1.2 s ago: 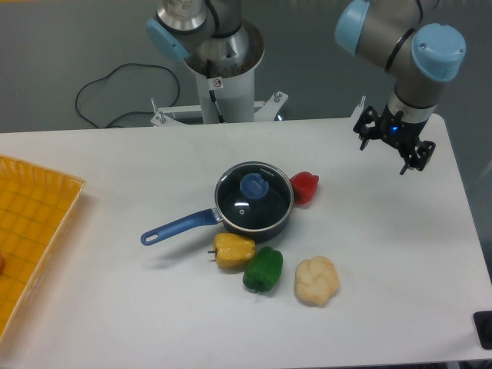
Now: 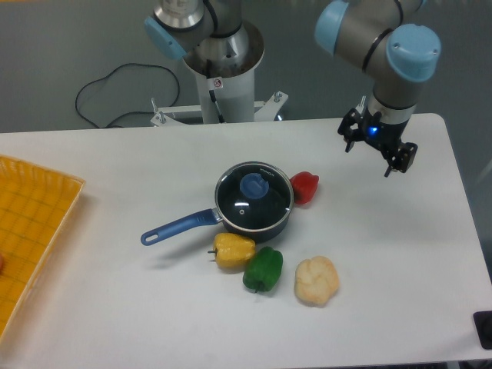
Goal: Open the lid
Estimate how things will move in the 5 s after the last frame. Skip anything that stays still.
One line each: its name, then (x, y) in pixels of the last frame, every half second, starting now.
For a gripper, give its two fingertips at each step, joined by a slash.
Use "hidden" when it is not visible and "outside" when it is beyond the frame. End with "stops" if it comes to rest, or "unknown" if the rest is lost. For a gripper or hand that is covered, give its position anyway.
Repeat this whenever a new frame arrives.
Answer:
gripper: (385, 171)/(350, 149) (358, 177)/(322, 155) (310, 183)/(276, 161) (285, 168)/(253, 145) (282, 185)/(252, 160) (277, 186)/(248, 161) (271, 188)/(244, 162) (268, 193)/(242, 166) (267, 196)/(241, 169) (267, 200)/(241, 172) (264, 200)/(240, 176)

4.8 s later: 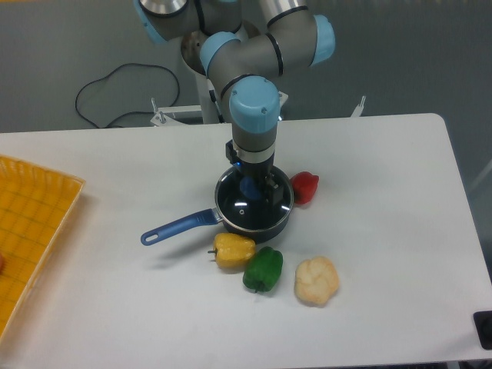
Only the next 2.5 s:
glass lid with blue knob: (254, 196) (254, 196) (254, 195) (257, 197) (268, 197) (294, 204)
gripper: (266, 199)/(242, 174) (263, 199)/(242, 177) (260, 197)/(245, 181) (262, 197)/(249, 184) (272, 195)/(259, 182) (298, 202)/(283, 189)

